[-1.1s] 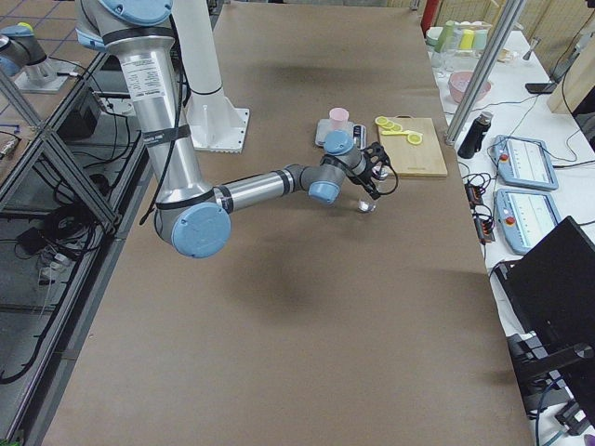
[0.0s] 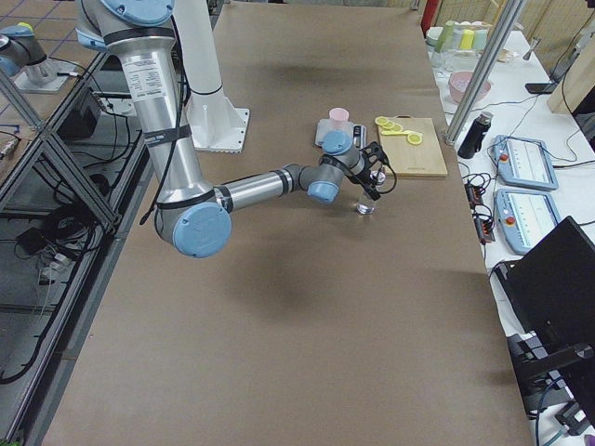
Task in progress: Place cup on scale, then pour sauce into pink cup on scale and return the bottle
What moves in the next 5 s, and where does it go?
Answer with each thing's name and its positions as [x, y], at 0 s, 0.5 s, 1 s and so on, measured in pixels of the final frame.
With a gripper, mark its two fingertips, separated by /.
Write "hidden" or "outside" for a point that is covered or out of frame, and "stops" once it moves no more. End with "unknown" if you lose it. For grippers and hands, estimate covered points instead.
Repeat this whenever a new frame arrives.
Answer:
robot's right gripper: [367, 183]/[378, 198] [365, 183]/[377, 200] [357, 189]/[369, 207] [349, 192]/[361, 211] [334, 205]/[345, 225] [344, 227]/[354, 253] [352, 243]/[362, 272] [358, 247]/[369, 278] [359, 248]/[369, 280] [360, 256]/[369, 288] [360, 263]/[368, 296]

